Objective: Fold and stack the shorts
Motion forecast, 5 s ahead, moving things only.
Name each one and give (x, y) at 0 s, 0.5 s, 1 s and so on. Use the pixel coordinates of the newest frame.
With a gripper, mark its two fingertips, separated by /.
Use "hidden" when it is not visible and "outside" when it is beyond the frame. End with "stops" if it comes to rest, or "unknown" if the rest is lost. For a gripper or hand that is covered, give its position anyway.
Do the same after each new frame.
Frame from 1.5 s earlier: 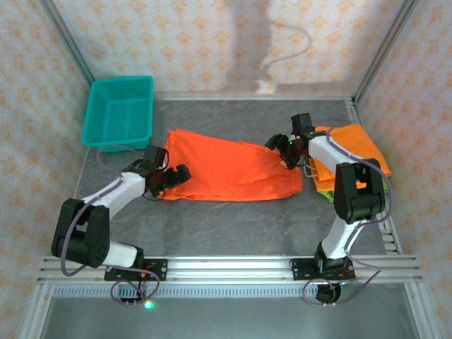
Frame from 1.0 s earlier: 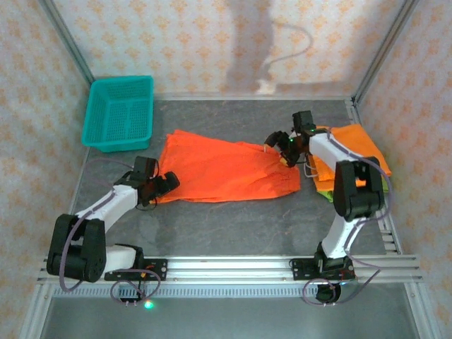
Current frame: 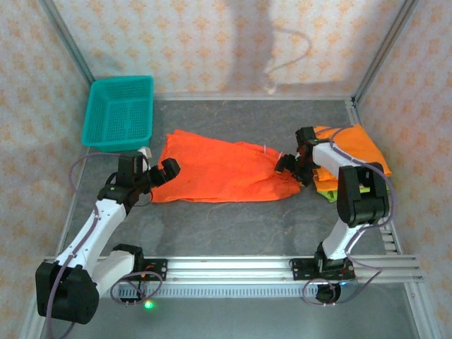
red-orange shorts: (223, 170) (229, 168) (236, 166) (241, 164) (246, 162) stops
robot's left gripper: (157, 177)/(176, 166) (158, 173)/(177, 162) (158, 169)/(178, 158) (159, 169)/(178, 158) (159, 175)/(178, 163) (169, 169)/(187, 157) (200, 175)/(211, 167) (208, 172)/(215, 168) (211, 171)/(213, 169) stops
robot's right gripper: (279, 172)/(296, 182) (282, 178)/(284, 179) (297, 153)/(298, 153) (311, 126)/(312, 126) (229, 155)/(241, 149) (235, 144)/(255, 149) (241, 139)/(260, 143) (226, 138)/(245, 139) (228, 149)/(244, 148) (225, 151)/(241, 149) (232, 151)/(237, 150)

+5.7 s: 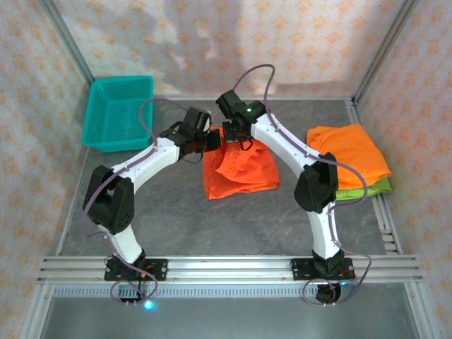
red-orange shorts: (239, 162) (235, 159) (232, 158) (232, 158) (232, 158) (232, 158) (233, 157) (248, 156) (292, 149) (315, 150) (338, 152)
robot's left gripper: (218, 141)/(218, 141) (220, 133)/(220, 133) (180, 151)/(195, 145) (187, 138)/(206, 133) (207, 160)/(225, 154) (199, 171)/(217, 164) (198, 171)/(216, 164) (184, 150)/(205, 142) (183, 157)/(203, 150) stops
robot's right gripper: (236, 136)/(237, 136) (230, 131)/(230, 131) (209, 147)/(215, 148) (210, 121)/(230, 126) (249, 148)/(272, 153) (248, 152)/(269, 156) (248, 159)/(255, 160) (270, 154)/(270, 154) (298, 131)/(299, 131) (331, 124)/(331, 124) (368, 135)/(374, 133)

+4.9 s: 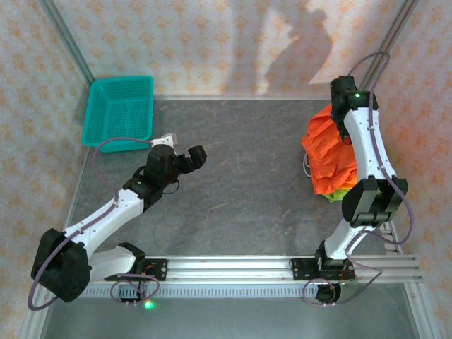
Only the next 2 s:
red-orange shorts: (334, 151) (350, 157) (352, 157) (351, 156) (350, 153)
robot's left gripper: (181, 157)/(202, 150) (148, 159)/(173, 151) (114, 182)/(140, 171) (121, 171)/(147, 163) (130, 161)/(155, 156)
robot's right gripper: (364, 133)/(367, 132) (360, 123)/(386, 131) (318, 159)/(340, 170) (308, 157)/(331, 163) (304, 154)/(327, 159)

